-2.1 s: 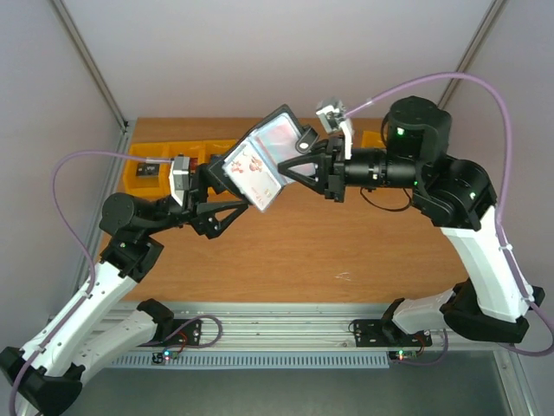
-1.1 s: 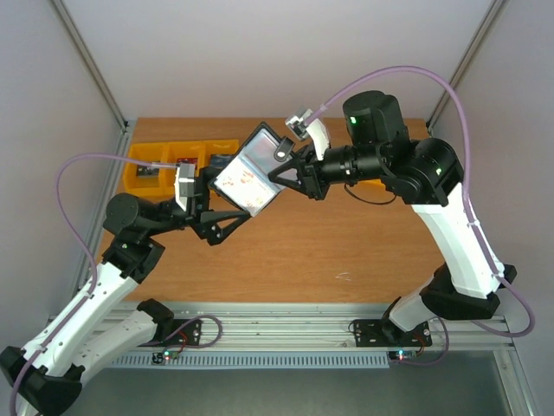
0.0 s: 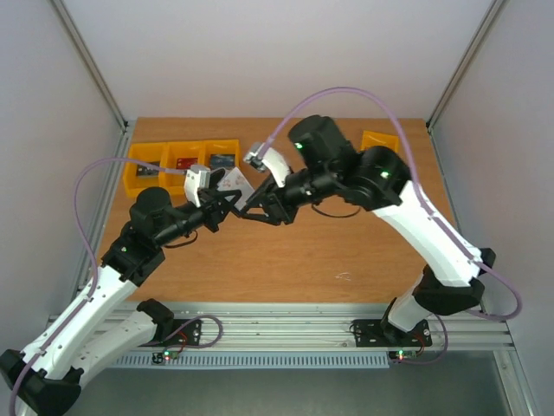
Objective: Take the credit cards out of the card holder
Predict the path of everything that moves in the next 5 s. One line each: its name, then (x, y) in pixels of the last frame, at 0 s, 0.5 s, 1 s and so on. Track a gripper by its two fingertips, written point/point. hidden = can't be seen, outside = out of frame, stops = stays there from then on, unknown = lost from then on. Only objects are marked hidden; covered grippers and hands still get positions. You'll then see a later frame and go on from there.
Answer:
black card holder: (237, 189) (248, 194) (249, 200) (248, 205) (248, 205) (248, 204) (249, 203) (253, 202) (256, 204) (259, 207) (276, 213)
white patterned card: (236, 189) (248, 201) (249, 204) (254, 207) (259, 205) (262, 204) (270, 200) (284, 195) (293, 196) (304, 187) (323, 191)
robot's left gripper: (239, 191)/(240, 192) (250, 203)/(251, 204) (251, 206)/(251, 207) (250, 205)/(251, 210) (250, 206)/(251, 207) (251, 205)/(251, 208) (250, 205)/(250, 206) (251, 205)/(251, 205) (253, 209)/(253, 210) (252, 213)/(253, 214) (268, 209)/(268, 209)
robot's right gripper: (245, 216)/(247, 203) (256, 194)/(258, 183) (253, 196)/(253, 196) (261, 194)/(261, 194) (266, 195)/(266, 195) (270, 192)/(270, 192) (280, 186)/(280, 186) (290, 183)/(290, 183) (299, 184)/(299, 184) (310, 176)/(310, 176) (331, 180)/(331, 180)

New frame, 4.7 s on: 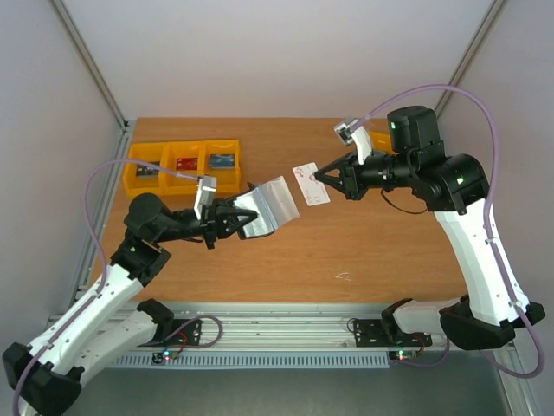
black card holder: (261, 209) (290, 218) (317, 224) (299, 238) (295, 240) stops
white patterned card: (311, 184) (335, 198) (354, 208) (349, 209) (329, 200) (311, 191) (317, 164) (356, 166) (383, 205) hidden (379, 239)
robot's left gripper: (257, 212)/(257, 213) (284, 213)/(284, 213) (322, 217)/(322, 217) (275, 233)/(284, 234) (251, 209)/(266, 217) (238, 179)/(252, 206) (225, 156)/(245, 184) (223, 168)/(244, 185) (215, 178)/(238, 190) stops
robot's right gripper: (316, 176)/(316, 176) (340, 191)/(340, 191) (359, 200)/(359, 200) (352, 201)/(352, 201) (334, 190)/(334, 190) (316, 181)/(316, 181) (315, 148)/(315, 148) (371, 157)/(371, 157) (392, 202)/(392, 202) (392, 222)/(392, 222) (388, 241)/(393, 247)

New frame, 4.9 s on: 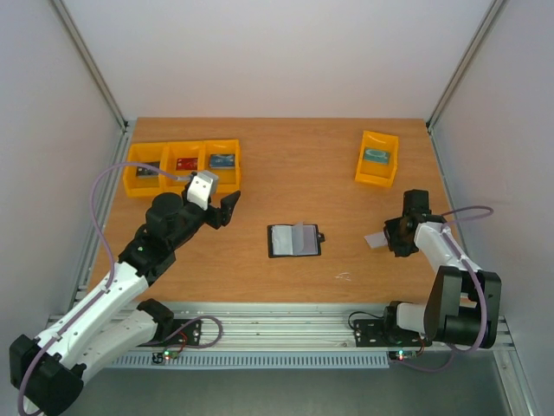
black card holder: (295, 240) (295, 240) (295, 240) (295, 240) (295, 239) (295, 237) (295, 237) (295, 237) (294, 237) (288, 223) (281, 208)
robot's left gripper: (217, 180)/(239, 192) (227, 189)/(248, 201) (251, 203)/(267, 215) (252, 219)/(267, 228) (260, 224)/(274, 237) (257, 217)/(275, 235) (250, 218)/(271, 234) (252, 228)/(271, 240) (271, 225)/(288, 232) (279, 227)/(292, 231) (287, 224)/(288, 224)
robot's right gripper: (389, 239)/(391, 242) (374, 210)/(391, 221) (303, 222)/(321, 216) (289, 236)/(300, 232) (295, 229)/(295, 229) (299, 219)/(301, 218) (306, 232)/(318, 227) (300, 238)/(322, 231) (299, 238)/(318, 233) (297, 235)/(309, 235) (300, 226)/(307, 227)

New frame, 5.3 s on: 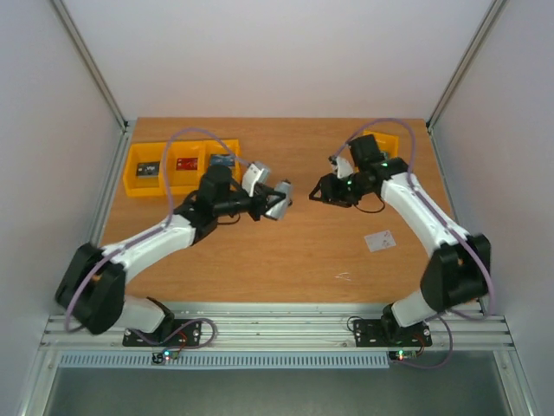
black card holder: (278, 200) (279, 176) (280, 185) (279, 180) (278, 181) (277, 181) (276, 181) (271, 172) (274, 159) (260, 168) (267, 198)
robot's left gripper: (285, 195)/(286, 196) (259, 171)/(260, 173) (260, 175)/(260, 177) (258, 170)/(259, 172) (258, 170)/(258, 172) (256, 170)/(256, 172) (255, 170)/(256, 173) (253, 165)/(255, 169) (251, 152)/(272, 189) (247, 149)/(265, 173) (255, 170)/(262, 206)
robot's right gripper: (310, 201)/(320, 199) (319, 192)/(328, 163) (310, 204)/(315, 167) (316, 204)/(321, 167) (310, 192)/(318, 158) (310, 206)/(315, 170) (297, 204)/(301, 168) (280, 188)/(281, 186) (284, 176)/(286, 174) (274, 185)/(276, 183) (288, 217)/(288, 213)

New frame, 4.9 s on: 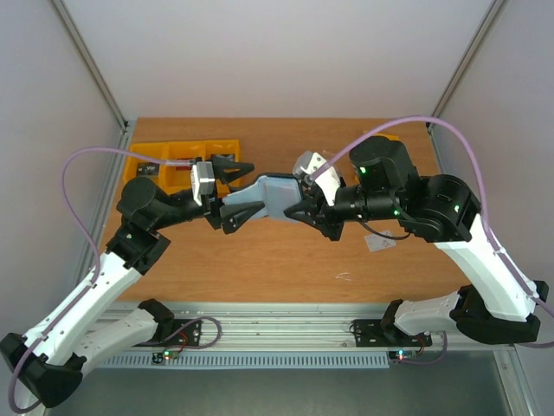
black card holder: (266, 197) (271, 204) (266, 198) (266, 192) (265, 194) (264, 193) (261, 189) (258, 185) stops
robot's left gripper: (253, 165)/(263, 202) (258, 193)/(258, 214) (258, 205)/(258, 206) (256, 197)/(256, 197) (256, 196)/(256, 196) (257, 197)/(257, 197) (257, 196)/(257, 197) (254, 179)/(260, 211) (256, 185)/(257, 186) (257, 187)/(257, 188) (257, 190)/(258, 190)
robot's right gripper: (286, 214)/(287, 210) (293, 224)/(293, 220) (284, 219)/(285, 203) (294, 209)/(298, 179) (299, 204)/(304, 175) (291, 203)/(296, 176) (270, 202)/(272, 188) (269, 194)/(270, 191) (267, 194)/(268, 190) (290, 201)/(294, 181) (294, 193)/(298, 180)

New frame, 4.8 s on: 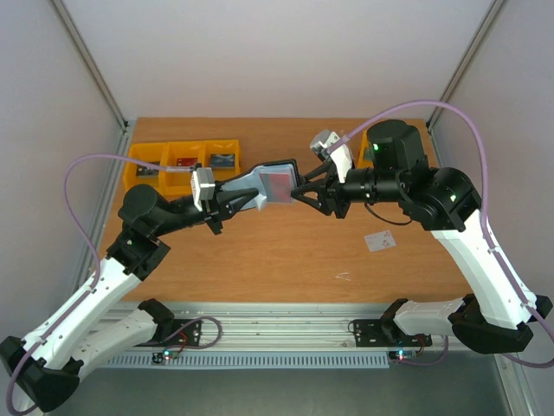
black card holder: (261, 184) (261, 184) (261, 185) (267, 183) (296, 167) (291, 175) (270, 176) (265, 187) (264, 191) (260, 192) (256, 179)
red credit card: (276, 187) (276, 187) (276, 193) (274, 197) hidden (286, 179) (270, 182) (262, 195) (259, 202) (256, 203) (250, 188)
robot's left gripper: (257, 189)/(257, 189) (257, 192)/(257, 192) (257, 192)/(257, 193) (257, 192)/(257, 193) (234, 158)/(250, 176) (251, 175)/(264, 195) (247, 176)/(268, 199) (246, 179)/(261, 202) (255, 199)/(257, 212) (255, 200)/(257, 216) (254, 199)/(254, 200)
robot's right gripper: (294, 196)/(298, 181) (295, 183)/(300, 170) (285, 194)/(290, 174) (272, 192)/(274, 183) (307, 167)/(309, 165) (303, 175)/(305, 173) (284, 179)/(286, 177) (278, 194)/(279, 191) (280, 197)/(281, 194) (277, 198)/(277, 194) (282, 190)/(287, 176)

